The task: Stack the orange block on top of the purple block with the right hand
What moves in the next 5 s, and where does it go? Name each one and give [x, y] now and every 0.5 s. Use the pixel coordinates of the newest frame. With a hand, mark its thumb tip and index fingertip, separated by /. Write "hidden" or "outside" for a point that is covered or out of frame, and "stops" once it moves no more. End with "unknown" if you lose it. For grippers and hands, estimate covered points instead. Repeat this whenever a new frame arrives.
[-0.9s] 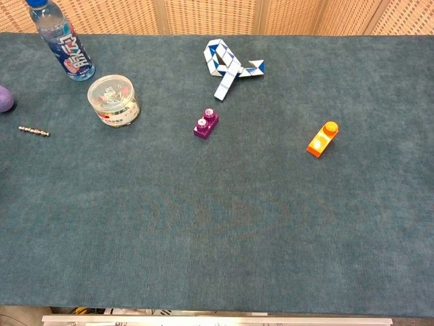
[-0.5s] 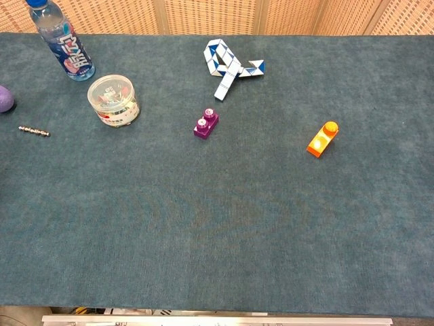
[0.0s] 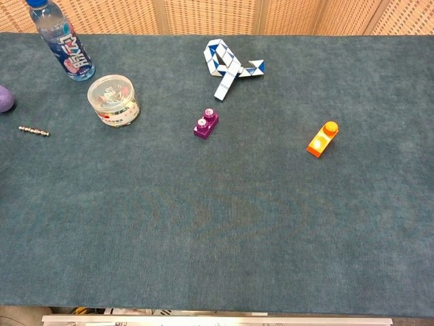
orange block: [323, 139] [323, 139] [323, 139] [323, 139] [323, 139] [323, 139] [323, 139] [321, 134] [296, 113] [262, 103] [235, 102]
white robot hand: outside outside [395, 117]/[380, 91] [364, 126]/[349, 105] [347, 133]/[333, 114] [338, 137]/[324, 120] [334, 139]/[322, 125] [330, 136]/[320, 122] [307, 114]/[296, 100] [272, 103]/[261, 90] [244, 101]/[231, 90]

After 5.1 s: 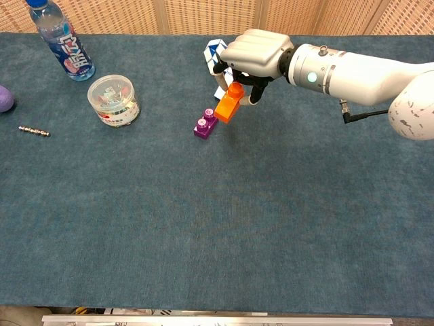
orange block: [230, 103] [212, 108] [205, 111] [205, 112] [205, 114] stops
white robot hand: [239, 101]/[226, 90] [221, 105]/[207, 96] [214, 107]/[200, 99] [214, 109]/[200, 101] [214, 111]/[200, 103] [215, 113]/[201, 105] [215, 115]/[201, 107] [221, 116]/[184, 93] [239, 99]/[194, 54] [351, 75]/[330, 28] outside

